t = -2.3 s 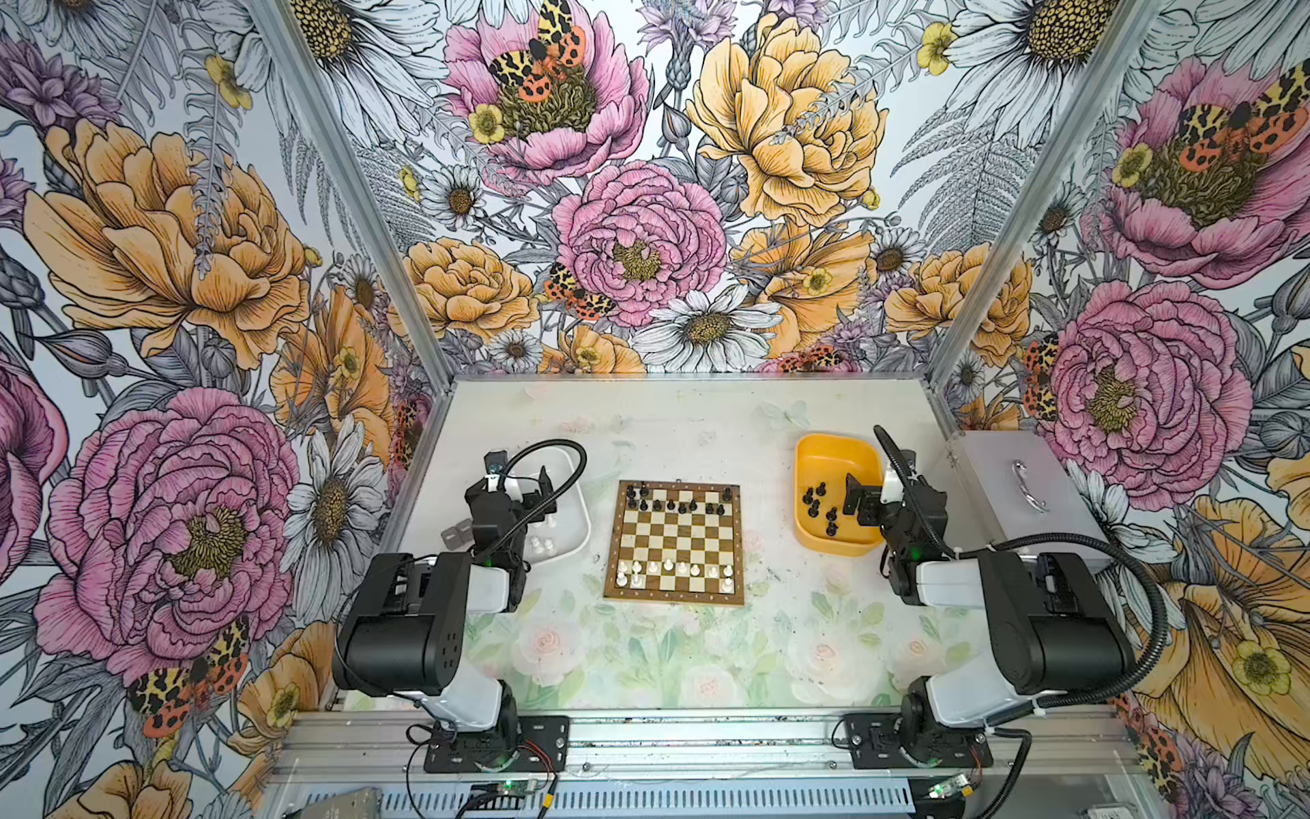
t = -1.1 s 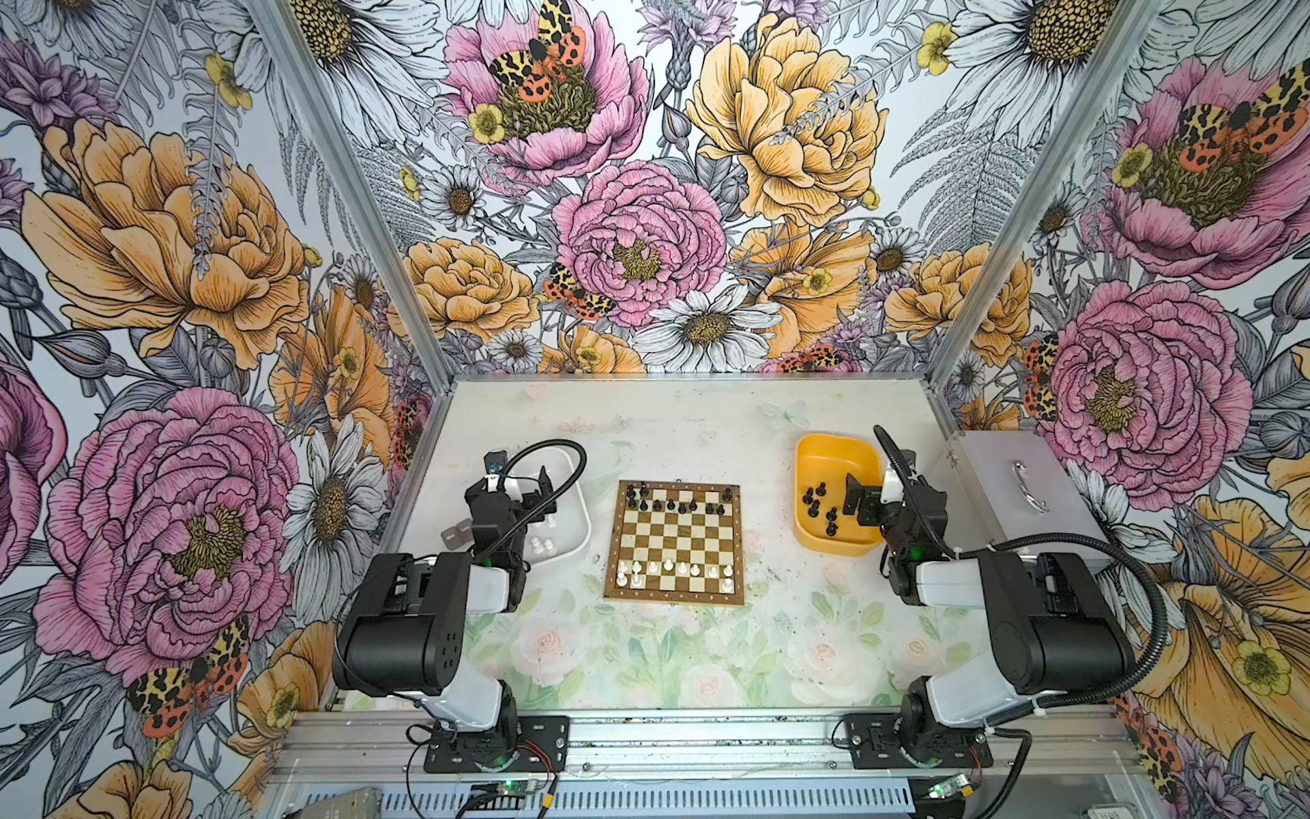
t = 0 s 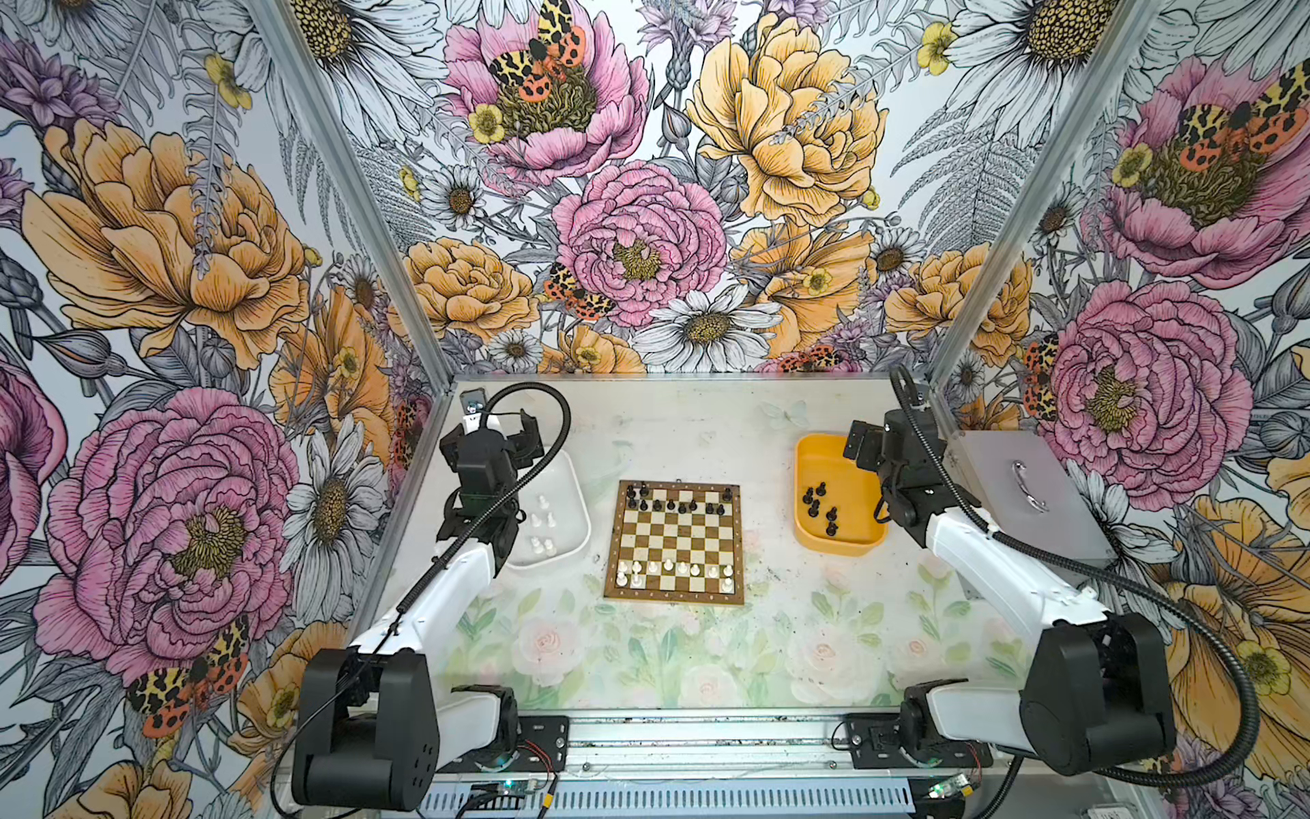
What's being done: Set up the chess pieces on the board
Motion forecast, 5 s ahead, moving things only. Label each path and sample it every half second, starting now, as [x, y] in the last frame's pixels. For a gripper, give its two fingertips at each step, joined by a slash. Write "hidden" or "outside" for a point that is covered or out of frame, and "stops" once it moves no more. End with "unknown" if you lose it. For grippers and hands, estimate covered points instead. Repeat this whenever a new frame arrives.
left gripper: [524, 414]/[538, 448] [571, 414]/[587, 443] [627, 441]/[644, 463] [678, 477]/[694, 493] [680, 472]/[697, 488] [682, 469]/[698, 485] [681, 469]/[697, 485] stops
right gripper: [845, 457]/[854, 428] [826, 467]/[835, 445] [811, 483]/[822, 470] [801, 497]/[815, 493] [804, 492]/[819, 491] [806, 491]/[821, 492] [806, 495]/[821, 497] stops

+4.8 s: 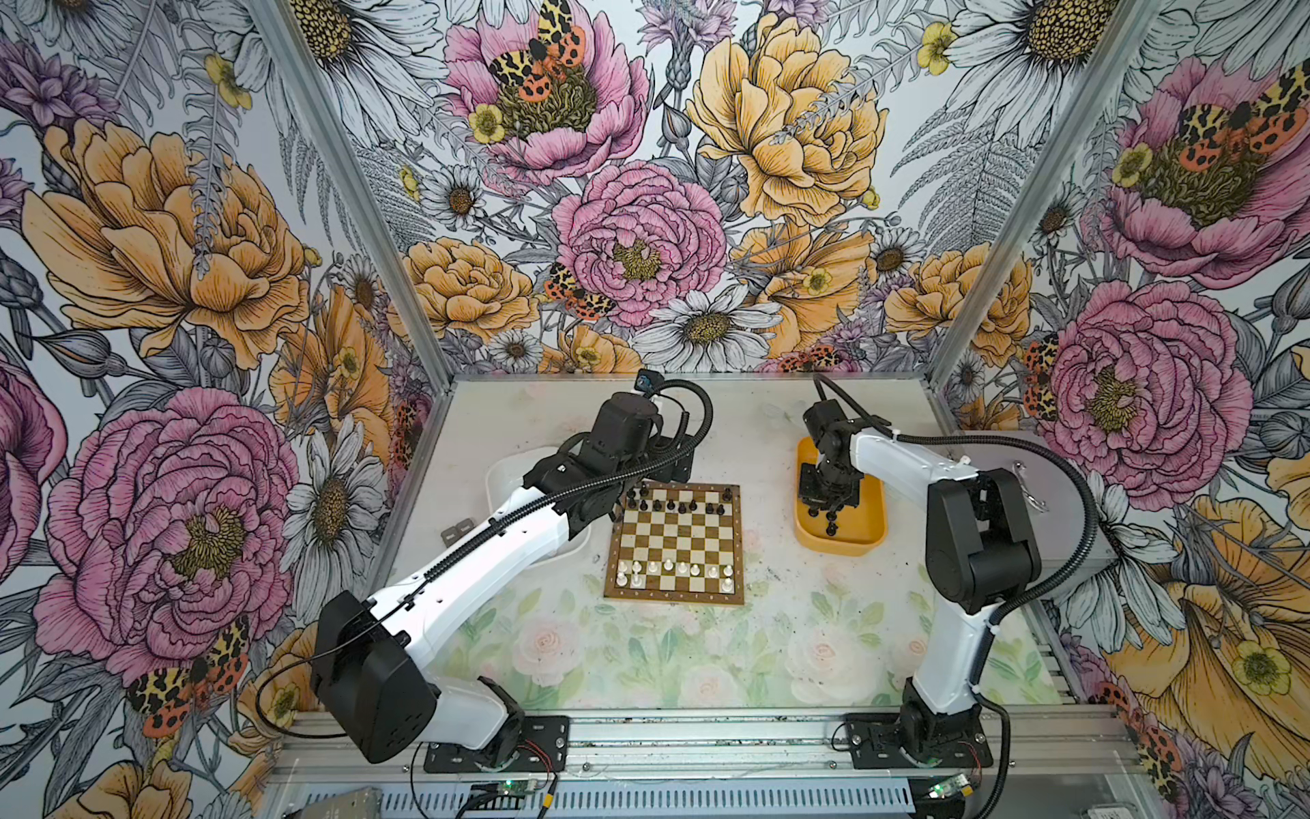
black chess piece: [815, 508] [815, 508] [815, 508] [815, 508] [815, 508] [813, 504] [797, 480] [757, 432] [714, 461] [703, 469] [696, 475]
left gripper: [671, 465]/[688, 481] [671, 464]/[688, 481] [671, 463]/[688, 479] [671, 463]/[688, 479] [671, 463]/[688, 479] [670, 462]/[686, 478] [664, 464]/[681, 480] [655, 473]/[671, 489] [626, 485]/[643, 502] stops
right gripper: [806, 500]/[821, 506] [806, 500]/[821, 506] [807, 500]/[821, 506] [809, 500]/[820, 506] [811, 502]/[819, 506] [809, 498]/[817, 502] [794, 473]/[802, 478] [755, 426]/[763, 430] [710, 455]/[718, 457] [699, 463]/[707, 465] [691, 469]/[700, 471]

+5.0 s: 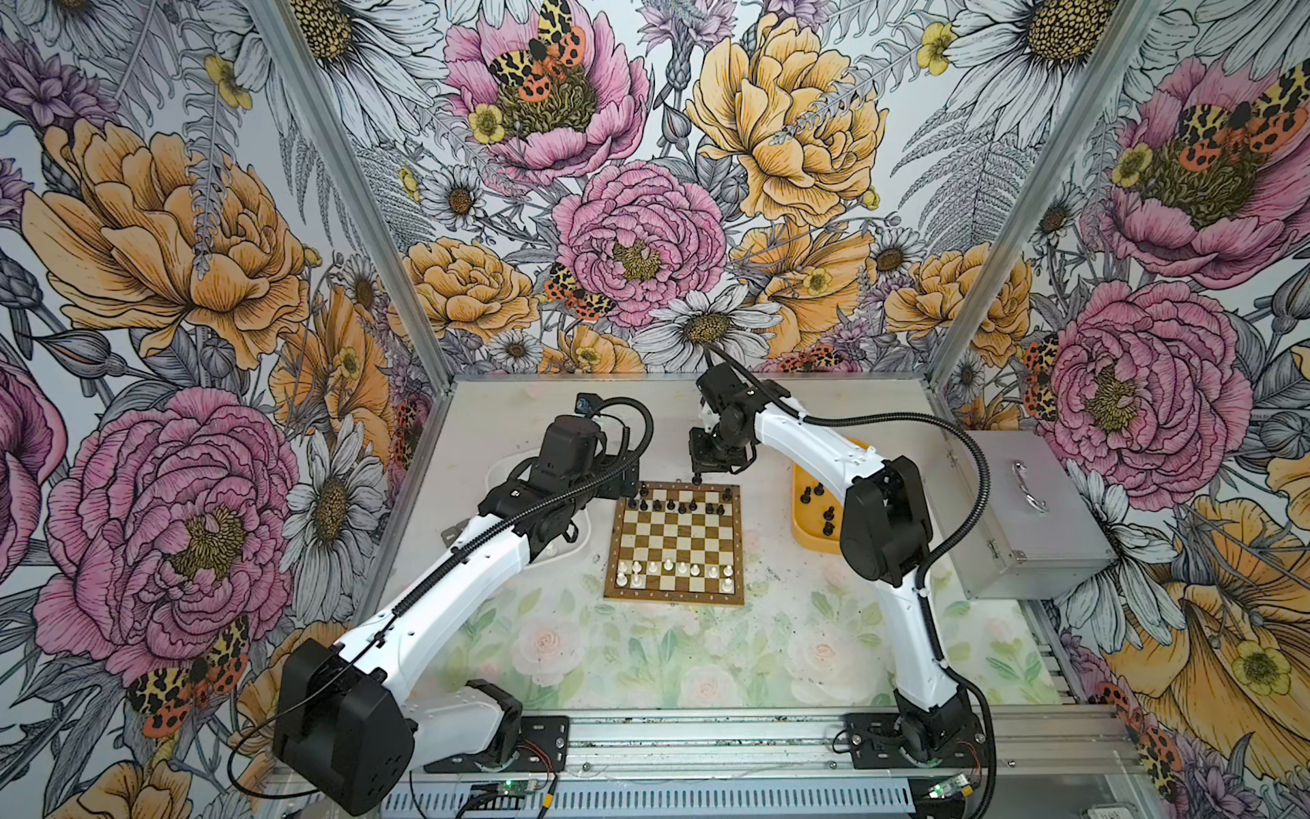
left gripper: [620, 481]/[637, 498] [617, 479]/[633, 495] [614, 477]/[631, 493] [614, 477]/[631, 493] [614, 477]/[631, 493] [614, 477]/[630, 493] [612, 477]/[628, 493] [611, 475]/[628, 491] [606, 473]/[623, 489] [648, 461]/[664, 479] [696, 458]/[710, 476]
right gripper: [692, 469]/[700, 471] [687, 471]/[695, 473] [684, 474]/[692, 476] [684, 475]/[692, 477] [684, 476]/[692, 478] [683, 478]/[692, 480] [681, 483]/[690, 485] [679, 481]/[691, 483] [672, 468]/[686, 470] [737, 453]/[752, 455] [789, 463]/[803, 465]

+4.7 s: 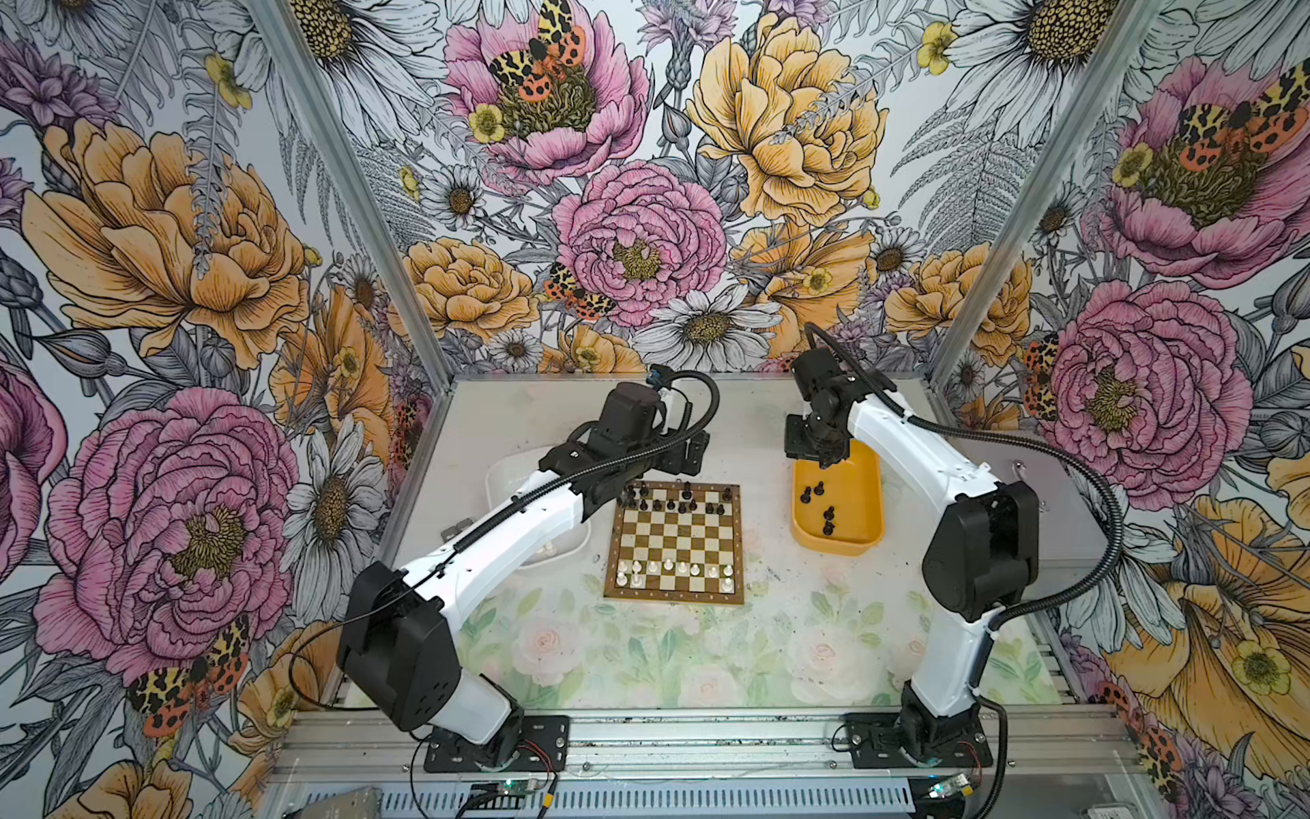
left gripper: [684, 457]/[698, 475] [707, 458]/[720, 477] [730, 460]/[742, 478] stops
right gripper: [786, 457]/[800, 459] [792, 469]/[806, 471] [798, 480]/[812, 484] stops

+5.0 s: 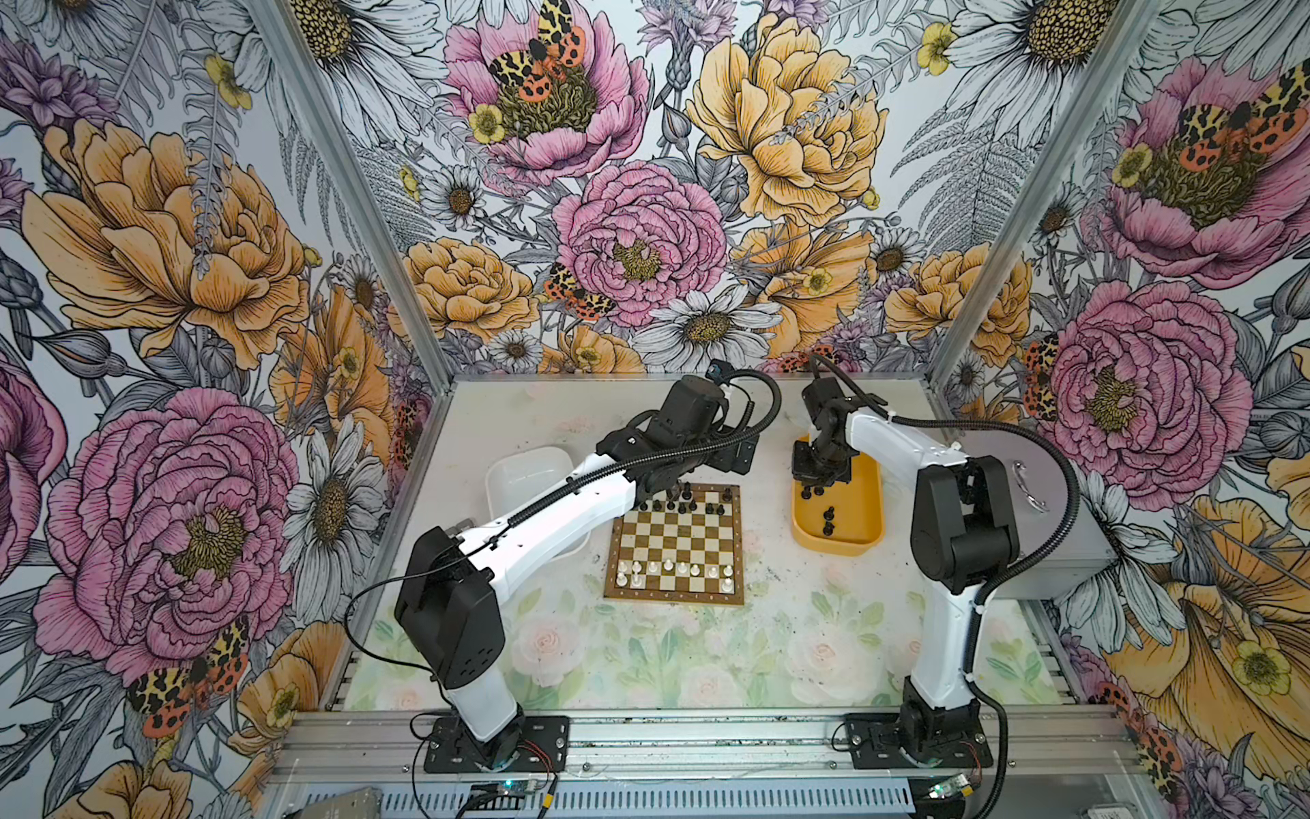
black chess piece: [806, 489] [783, 447] [736, 439] [692, 455] [677, 472] [673, 482] stops
left gripper: [735, 457]/[747, 475] [687, 462]/[702, 479] [642, 483]/[658, 500] [615, 500]/[631, 516] [607, 505]/[623, 519] [605, 506]/[621, 520] [603, 506]/[619, 520] [602, 506]/[618, 520] [602, 506]/[618, 520] [602, 505]/[618, 519] [613, 491]/[629, 507]
right gripper: [802, 483]/[811, 487] [779, 441]/[787, 443] [732, 432]/[740, 434] [688, 449]/[696, 451] [672, 466]/[681, 468] [669, 476]/[678, 478] [669, 481]/[678, 483] [669, 483]/[678, 485] [668, 483]/[679, 485] [664, 478]/[677, 480] [678, 455]/[693, 457]

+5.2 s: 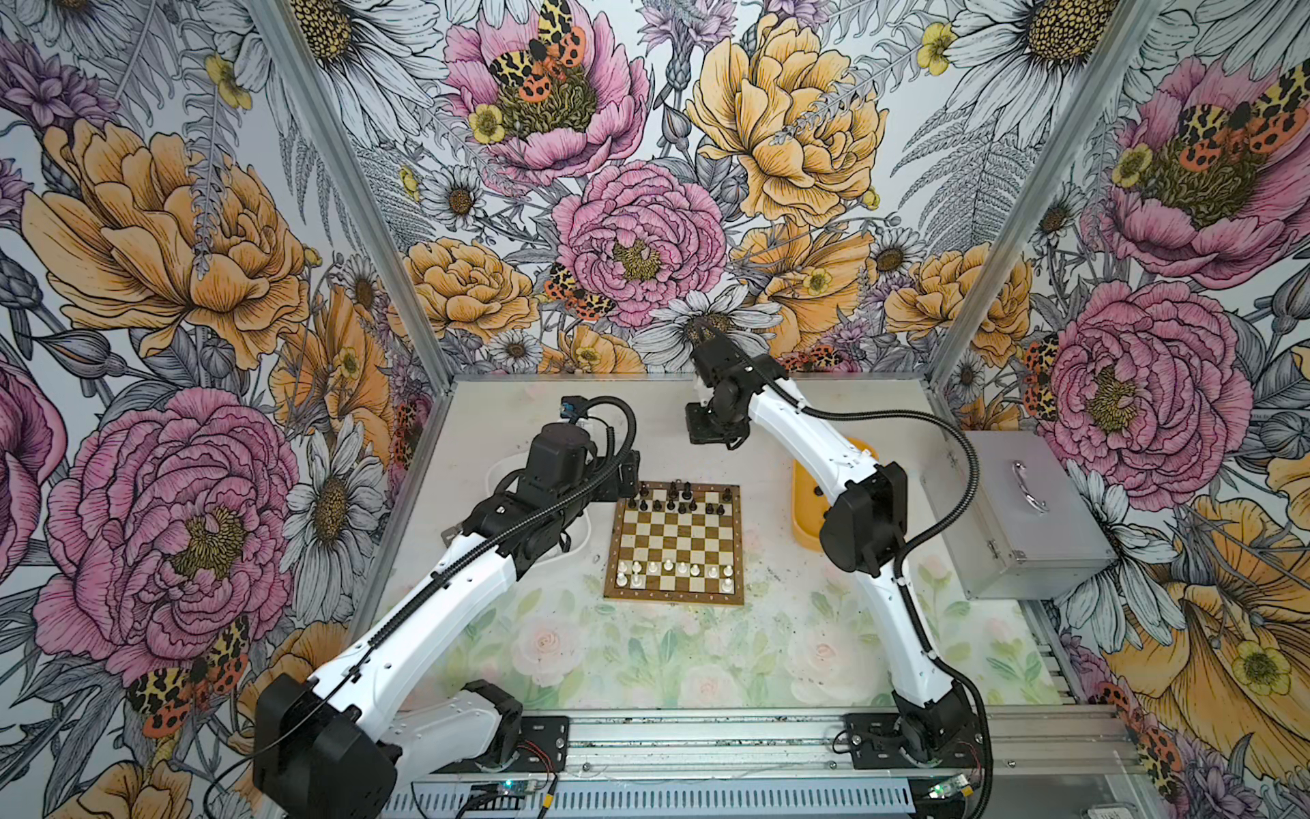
left gripper: [620, 483]/[637, 500] [709, 448]/[721, 466] [755, 435]/[765, 453] [751, 438]/[761, 457] [748, 440]/[758, 458] [744, 440]/[754, 459] stops
right gripper: [690, 442]/[704, 444] [785, 458]/[799, 460] [818, 466]/[832, 468] [814, 476]/[829, 478] stops

